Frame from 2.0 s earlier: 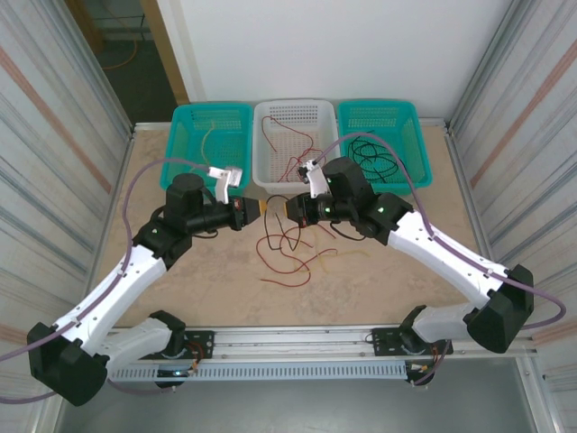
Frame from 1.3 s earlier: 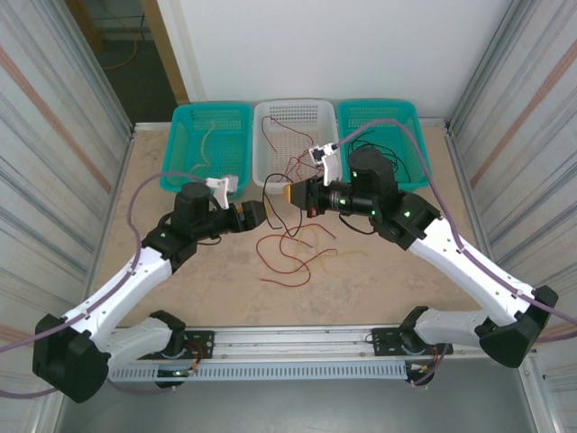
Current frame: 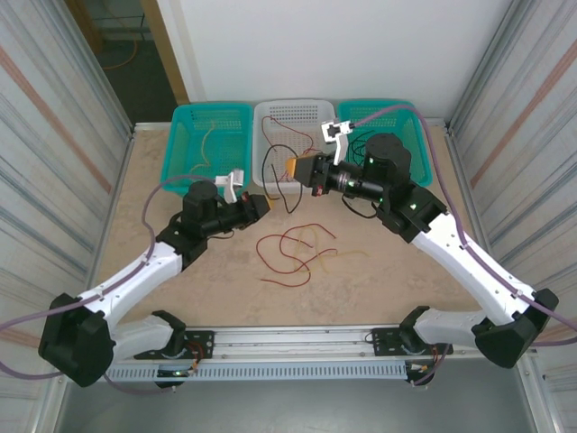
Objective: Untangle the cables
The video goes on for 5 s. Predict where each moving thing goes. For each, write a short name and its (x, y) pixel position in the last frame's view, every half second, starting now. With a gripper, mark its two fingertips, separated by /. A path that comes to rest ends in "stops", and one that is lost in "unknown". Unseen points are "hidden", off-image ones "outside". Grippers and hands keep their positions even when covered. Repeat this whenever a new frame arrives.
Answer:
black cable: (281, 178) (298, 152) (352, 127) (375, 161) stops
yellow cable: (324, 249) (324, 249) (324, 249) (324, 249) (324, 249) (324, 249) (324, 249) (322, 243) (312, 211) (300, 186) (294, 177)
red cable: (298, 255) (298, 255) (298, 255) (298, 255) (298, 255) (298, 255) (298, 255) (296, 255) (289, 248) (282, 225) (280, 211)
red cable: (290, 253) (290, 253) (290, 253) (290, 253) (290, 253) (290, 253) (290, 253) (293, 253) (301, 250) (288, 240) (286, 234)
robot's left gripper: (274, 204)/(275, 203) (283, 213)/(283, 213) (268, 219)/(276, 217) (249, 233)/(264, 232) (261, 247)/(276, 249) (296, 238)/(303, 240) (295, 246)/(303, 249) (300, 244)/(300, 244) (300, 210)/(300, 210) (280, 194)/(281, 194) (268, 174)/(268, 175)
robot's right gripper: (288, 162)/(289, 162) (304, 138)/(305, 138) (364, 103)/(364, 103) (380, 110)/(392, 121) (351, 160)/(366, 167) (347, 210)/(363, 215) (354, 206)/(370, 212) (354, 205)/(370, 211) (320, 210)/(337, 209) (311, 216)/(329, 213) (308, 231)/(322, 229)

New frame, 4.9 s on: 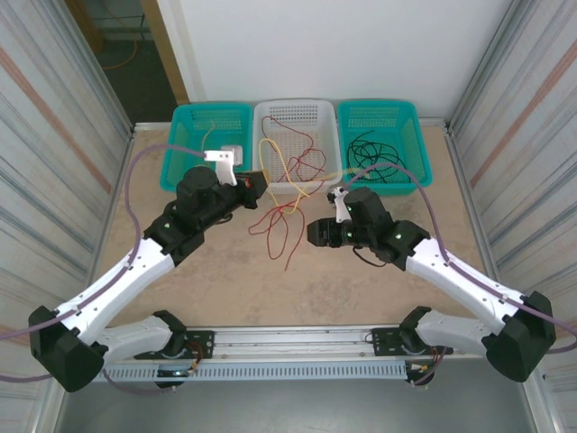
yellow cable: (294, 176) (293, 187) (287, 187) (280, 188) (263, 184) (248, 170) (240, 165) (239, 163) (227, 154) (199, 136) (170, 116)
red cable: (280, 212) (279, 209) (279, 213) (281, 224) (304, 237) (304, 241) (297, 240) (297, 241) (301, 244) stops
red cable: (286, 234) (286, 235) (287, 236) (287, 243) (299, 255) (301, 278) (301, 278) (302, 277) (304, 276) stops
robot's left gripper: (267, 174)/(268, 174) (266, 183)/(266, 183) (267, 185)/(267, 185) (256, 179)/(257, 179) (249, 186)/(250, 186) (234, 166)/(234, 166) (221, 160)/(221, 160) (228, 160)/(228, 160) (226, 153)/(226, 153) (169, 138)/(170, 137) (143, 120)/(143, 120)
robot's right gripper: (308, 230)/(322, 228) (329, 208)/(349, 208) (327, 184)/(346, 194) (334, 183)/(335, 184) (340, 221)/(341, 222) (355, 216)/(367, 223) (345, 214)/(360, 217) (282, 236)/(298, 232) (311, 226)/(323, 229) (323, 235)/(339, 240) (332, 234)/(350, 239)

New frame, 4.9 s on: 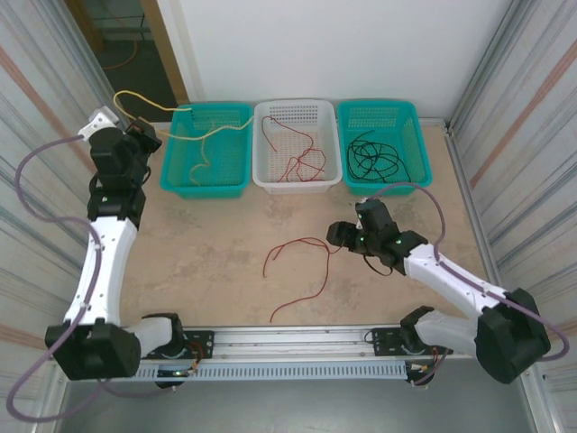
yellow cable: (173, 119) (162, 106) (206, 139) (207, 148) stops
red cable: (302, 248) (302, 248) (302, 248) (308, 253) (311, 255) (311, 255) (312, 251) (314, 231) (312, 209) (309, 199) (318, 196)
robot's left gripper: (143, 123)/(144, 122) (144, 121)/(144, 120) (173, 146)/(180, 125) (172, 145)/(195, 123) (215, 200)/(233, 199) (221, 217)/(237, 217) (221, 216)/(238, 217) (249, 200)/(268, 209) (287, 194)/(307, 219) (290, 186)/(304, 203) (306, 206)/(307, 207)
robot's right gripper: (331, 234)/(349, 239) (330, 232)/(349, 237) (328, 231)/(347, 235) (329, 228)/(348, 232) (335, 245)/(356, 247) (345, 247)/(360, 253) (355, 247)/(355, 248) (340, 198)/(340, 198) (327, 175)/(328, 175) (321, 172)/(321, 171) (334, 138)/(335, 138)

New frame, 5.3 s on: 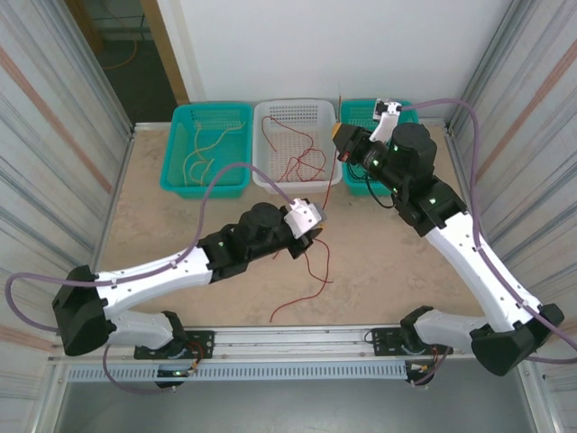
red cable: (325, 194) (333, 194) (319, 201) (289, 181) (281, 147) (292, 130) (295, 145) stops
robot's left gripper: (323, 222)/(323, 223) (339, 224)/(340, 225) (327, 215)/(327, 216) (278, 164)/(279, 165) (260, 103)/(261, 104) (286, 103)/(288, 103) (290, 118)/(301, 121) (283, 125)/(299, 129) (250, 190)/(265, 197) (215, 229)/(232, 230) (225, 232)/(240, 232)
robot's right gripper: (338, 126)/(338, 126) (336, 125)/(336, 125) (346, 114)/(359, 120) (356, 161)/(379, 165) (359, 210)/(380, 214) (356, 228)/(378, 233) (355, 231)/(376, 236) (345, 236)/(366, 241) (313, 254)/(334, 252) (289, 242)/(307, 241) (307, 235)/(325, 229)

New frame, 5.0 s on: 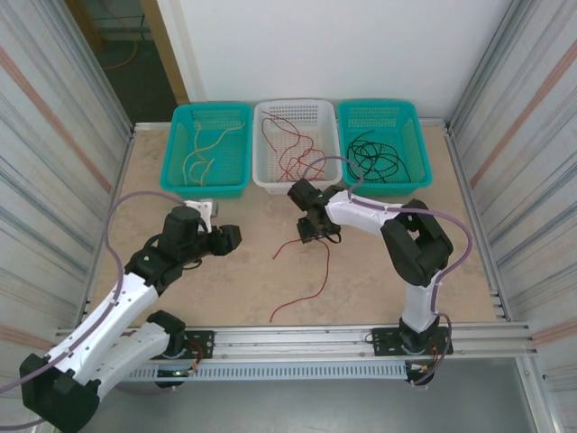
red cable: (306, 274) (306, 274) (307, 272) (301, 245) (296, 237) (299, 233) (304, 230) (305, 226) (300, 222) (295, 218) (288, 197)
robot's left gripper: (225, 232)/(240, 232) (229, 228)/(242, 227) (229, 226)/(242, 226) (243, 218)/(258, 219) (265, 211)/(279, 208) (266, 199)/(270, 197) (256, 200)/(269, 195) (279, 211)/(293, 202) (279, 189)/(288, 175) (278, 170)/(279, 170) (273, 145)/(274, 144)
robot's right gripper: (307, 236)/(325, 230) (316, 245)/(328, 241) (330, 248)/(330, 248) (322, 219)/(322, 219) (312, 209)/(312, 209) (309, 210)/(310, 210) (316, 205)/(316, 205) (327, 201)/(328, 201) (317, 203)/(318, 203) (314, 206)/(314, 206) (297, 215)/(318, 210)

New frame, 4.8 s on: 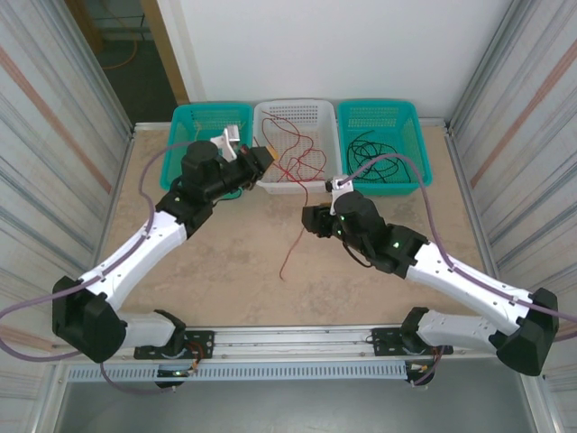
red cable: (289, 204) (286, 186) (273, 181) (258, 170) (264, 174) (269, 178) (272, 178) (279, 170) (295, 155) (307, 129) (307, 124)
robot's left gripper: (277, 155)/(277, 155) (271, 143)/(272, 142) (262, 138)/(263, 137) (241, 133)/(242, 132) (252, 130)/(253, 129) (281, 142)/(282, 142) (283, 144)/(284, 144) (270, 141)/(289, 147) (253, 159)/(270, 159) (254, 166)/(271, 166) (212, 192)/(231, 190)
robot's right gripper: (305, 209)/(320, 206) (289, 219)/(312, 214) (290, 209)/(301, 207) (305, 212)/(305, 211) (295, 197)/(313, 191) (278, 185)/(291, 178) (279, 181)/(288, 176) (287, 172)/(288, 171) (309, 150)/(309, 150) (319, 118)/(319, 118) (324, 101)/(325, 101)

